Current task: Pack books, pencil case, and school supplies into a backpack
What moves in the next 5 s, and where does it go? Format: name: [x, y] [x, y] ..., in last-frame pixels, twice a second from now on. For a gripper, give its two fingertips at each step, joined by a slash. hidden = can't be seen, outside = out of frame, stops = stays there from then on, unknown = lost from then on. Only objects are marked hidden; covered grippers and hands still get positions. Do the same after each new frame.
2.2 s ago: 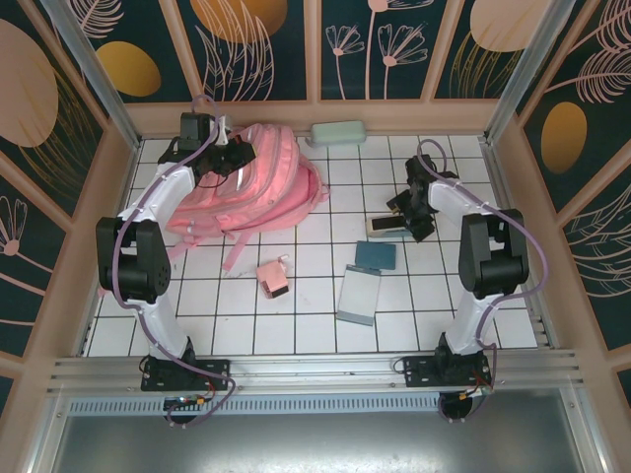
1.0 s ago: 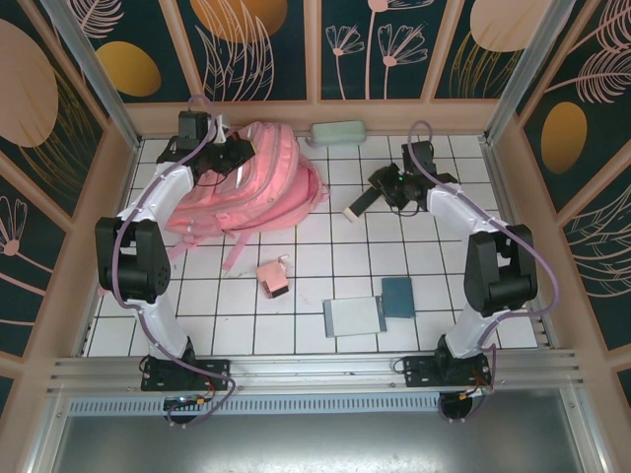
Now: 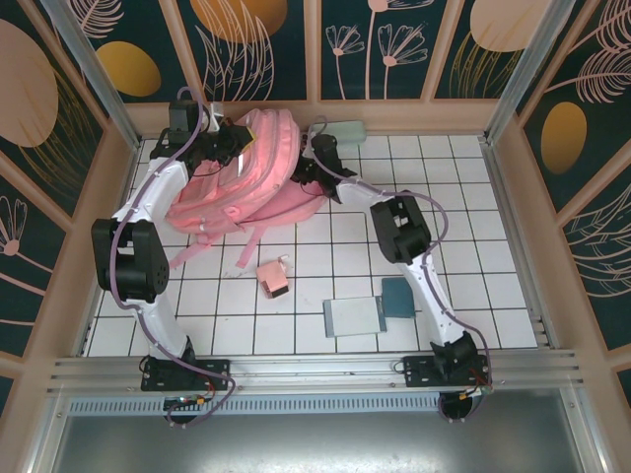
pink backpack: [246, 176] [246, 176] [246, 175] [246, 175] [246, 177] [246, 180] [244, 183] [239, 187] stops
white notebook with grey edges: [354, 316] [354, 316] [354, 316] [354, 316] [354, 316] [354, 316] [354, 316] [354, 316] [346, 305] [343, 278] [346, 246]
left gripper: [253, 137]/[250, 142] [253, 137]/[250, 142] [251, 134]/[248, 139] [250, 133]/[247, 138] [251, 138]/[248, 143] [253, 144]/[250, 149] [253, 148]/[246, 158] [251, 151]/[236, 172] [254, 150]/[234, 174] [269, 160]/[247, 185] [297, 187]/[279, 208]
right gripper: [291, 170]/[299, 183] [289, 173]/[297, 187] [289, 167]/[298, 186] [291, 164]/[302, 186] [302, 168]/[312, 188] [312, 173]/[323, 190] [328, 202]/[336, 216] [352, 270]/[354, 279] [345, 280]/[346, 288] [342, 267]/[342, 274] [349, 237]/[350, 244]

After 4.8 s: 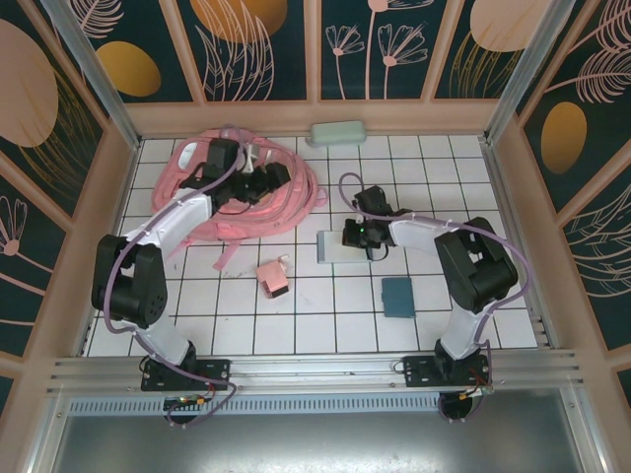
pink backpack: [236, 186] [236, 186] [236, 186] [236, 186] [236, 186] [236, 186] [236, 186] [236, 186] [236, 186] [239, 180] [240, 174]
white notebook with grey edges: [345, 246] [347, 244] [349, 242] [350, 239] [352, 235] [359, 232] [363, 227] [363, 220] [354, 210] [321, 190] [296, 176]
left gripper: [289, 175]/[268, 199] [309, 203]/[295, 222] [328, 232]/[321, 244] [329, 232]/[323, 244] [330, 230]/[326, 242] [335, 222]/[331, 234] [313, 204]/[302, 209] [293, 194]/[281, 193] [286, 189]/[280, 189] [264, 156]/[260, 159] [241, 140]/[238, 145]
right gripper: [344, 236]/[344, 243] [357, 238]/[358, 246] [370, 239]/[373, 248] [363, 235]/[366, 242] [360, 231]/[363, 237] [370, 230]/[373, 236] [373, 226]/[376, 232] [372, 219]/[375, 225] [363, 209]/[366, 214] [332, 188]/[335, 193] [295, 174]/[298, 179]

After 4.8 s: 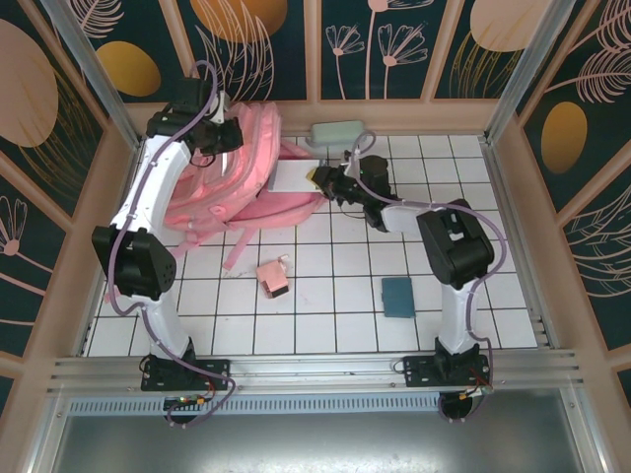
white notebook with grey edges: [296, 176] hidden hidden hidden hidden hidden hidden hidden [249, 169] [249, 169] hidden
right gripper: [307, 174]/[310, 179] [271, 174]/[274, 178] [262, 178]/[265, 183] [267, 171]/[271, 179] [267, 180]/[276, 192] [269, 176]/[279, 188] [268, 175]/[275, 186] [270, 170]/[279, 184] [276, 163]/[289, 181] [272, 172]/[284, 185] [264, 174]/[270, 184]

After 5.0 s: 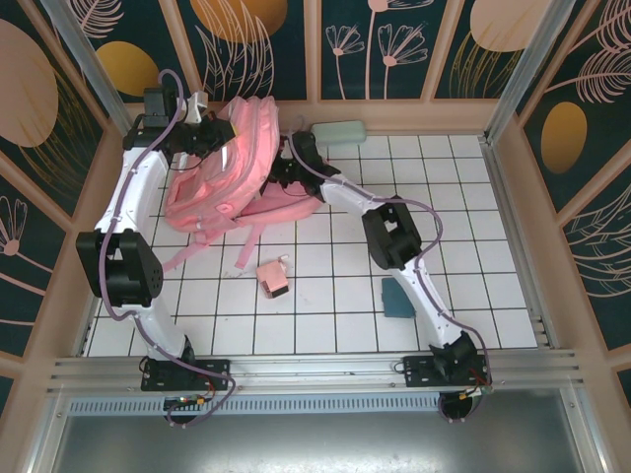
small teal book: [397, 297] [397, 297] [397, 297] [397, 297] [390, 295] [381, 293] [373, 292] [335, 230] [297, 184] [271, 181] [252, 200]
left gripper: [237, 131]/[234, 136] [237, 133]/[234, 138] [237, 135]/[234, 140] [242, 137]/[239, 142] [245, 138]/[242, 143] [246, 139]/[243, 144] [247, 140]/[245, 145] [247, 138]/[245, 143] stops
right gripper: [264, 173]/[270, 183] [259, 182]/[264, 192] [288, 181]/[293, 191] [351, 222]/[356, 231] [370, 246]/[374, 255] [376, 265]/[379, 272] [382, 283]/[385, 289] [345, 219]/[348, 225] [306, 174]/[309, 180] [280, 171]/[283, 177] [263, 189]/[266, 195]

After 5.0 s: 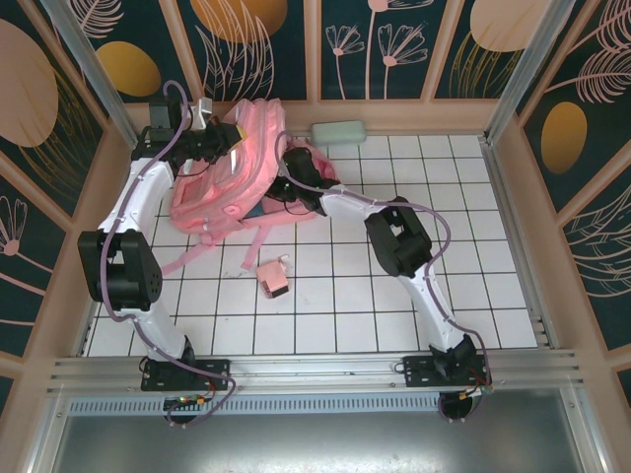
pale green pencil case: [338, 133] [338, 133] [338, 133] [338, 133] [339, 134] [345, 147] [349, 156] [349, 159] [355, 177] [362, 205] [362, 212]
left gripper: [245, 134]/[242, 139] [244, 138]/[241, 143] [244, 142]/[241, 147] [244, 143]/[241, 148] [242, 144]/[239, 149] [242, 148]/[239, 153] stops
right gripper: [263, 189]/[266, 195] [298, 168]/[303, 176] [332, 146]/[339, 157] [342, 126]/[349, 142] [345, 127]/[353, 145] [359, 157]/[367, 172] [357, 153]/[364, 165] [349, 136]/[356, 147] [351, 158]/[358, 168] [351, 188]/[361, 197] [343, 204]/[365, 210]

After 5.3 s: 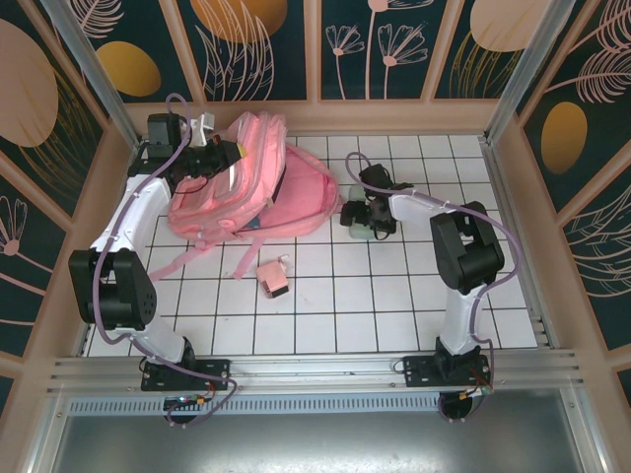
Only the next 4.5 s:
pale green pencil case: [362, 212] [342, 190] [322, 169] [307, 177] [291, 185] stops
right gripper: [342, 220]/[373, 223] [324, 200]/[353, 203] [306, 180]/[333, 184] [291, 186]/[317, 190] [277, 192]/[301, 196] [269, 232]/[295, 232] [261, 271]/[288, 268] [259, 287]/[287, 282] [262, 287]/[288, 282] [264, 287]/[289, 281]

